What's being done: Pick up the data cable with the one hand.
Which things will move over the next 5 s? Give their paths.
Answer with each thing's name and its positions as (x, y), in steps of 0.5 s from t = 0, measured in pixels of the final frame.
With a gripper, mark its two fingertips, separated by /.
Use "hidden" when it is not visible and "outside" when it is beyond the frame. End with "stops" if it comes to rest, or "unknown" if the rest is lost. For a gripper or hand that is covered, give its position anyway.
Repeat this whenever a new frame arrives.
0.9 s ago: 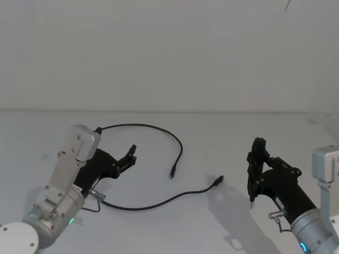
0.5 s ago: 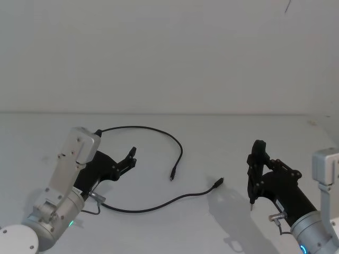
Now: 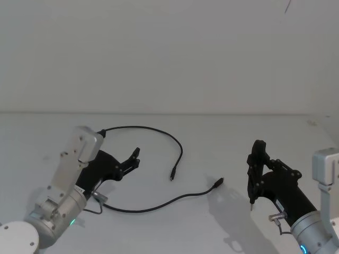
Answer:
robot's left gripper: (106, 129)/(139, 148) (130, 136)/(158, 158) (154, 154)/(175, 180) (167, 170)/(184, 196) (174, 173)/(191, 199) (180, 179)/(195, 202) (184, 186)/(191, 197) (188, 193)/(189, 195) (192, 189)/(193, 191) (190, 183)/(191, 185) (185, 190)/(186, 192)

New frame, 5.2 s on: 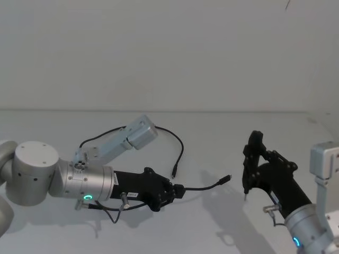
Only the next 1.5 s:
black test pen: (249, 168) (240, 157) (238, 150) (239, 147)
robot's right gripper: (248, 147)/(258, 145) (238, 133)/(248, 131) (240, 127)/(250, 126) unknown

